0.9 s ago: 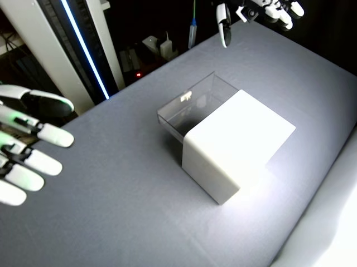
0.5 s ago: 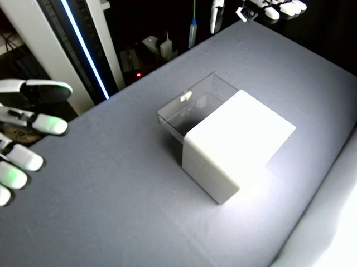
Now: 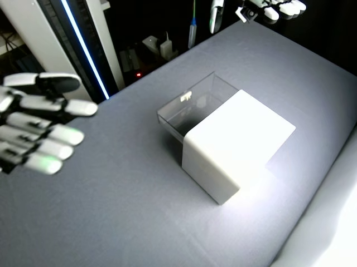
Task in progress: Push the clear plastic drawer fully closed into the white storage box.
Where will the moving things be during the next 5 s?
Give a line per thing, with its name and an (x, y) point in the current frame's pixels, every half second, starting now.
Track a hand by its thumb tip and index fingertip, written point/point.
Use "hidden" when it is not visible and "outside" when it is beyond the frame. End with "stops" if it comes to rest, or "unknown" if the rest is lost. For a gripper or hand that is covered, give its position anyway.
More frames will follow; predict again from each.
clear plastic drawer: (210, 118) (210, 118) (210, 118) (210, 118) (210, 118) (210, 118) (210, 119) (211, 120) (217, 125) (227, 133) (235, 140)
left robot hand: (80, 81)/(96, 109) (96, 71)/(134, 96) (107, 63)/(152, 76) (114, 59)/(159, 70) (121, 63)/(166, 74) (129, 72)/(171, 83) (132, 74)/(175, 86) (132, 79)/(176, 89) (137, 85)/(180, 96) (147, 92)/(187, 103) (154, 97)/(193, 109)

